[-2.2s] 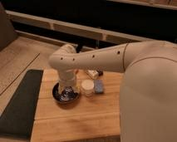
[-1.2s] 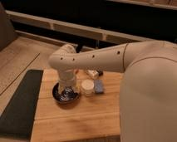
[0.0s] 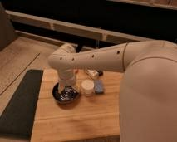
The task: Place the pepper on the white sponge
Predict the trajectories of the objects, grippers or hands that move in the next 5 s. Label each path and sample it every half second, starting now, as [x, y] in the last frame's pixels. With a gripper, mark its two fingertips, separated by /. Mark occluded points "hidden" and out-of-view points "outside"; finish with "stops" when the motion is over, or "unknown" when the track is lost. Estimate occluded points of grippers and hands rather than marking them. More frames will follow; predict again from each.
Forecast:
robot's right gripper: [62, 93]/[79, 91] [69, 75]/[85, 74] [72, 70]/[89, 71] [78, 67]/[94, 68] [74, 66]/[87, 66] [73, 66]/[86, 66] [73, 64]/[86, 64] [63, 68]/[75, 66] [66, 72]/[78, 71] [72, 71]/[84, 70] [70, 72]/[82, 72]

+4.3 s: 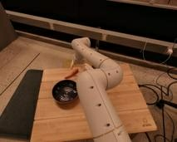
red chili pepper: [72, 74] [72, 74] [72, 74] [73, 74] [75, 72] [79, 65] [82, 64] [85, 62] [90, 60] [92, 61] [89, 64]
robot's right gripper: [72, 70]/[84, 70] [70, 71]/[82, 71] [69, 73]/[81, 73] [72, 75]/[76, 75] [75, 70]/[76, 70] [81, 65]/[82, 65] [84, 65]/[85, 65] [85, 64]/[86, 64] [92, 61]/[93, 61] [91, 65]/[92, 66] [89, 66]/[90, 66]

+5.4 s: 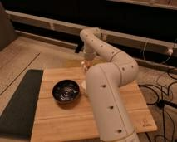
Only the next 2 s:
red chili pepper: [87, 66] [91, 71] [95, 76] [98, 80] [97, 82]
robot's right gripper: [89, 71]/[90, 71] [100, 76]/[101, 77] [102, 78]/[103, 78] [98, 81]/[99, 81] [97, 83]/[98, 83]

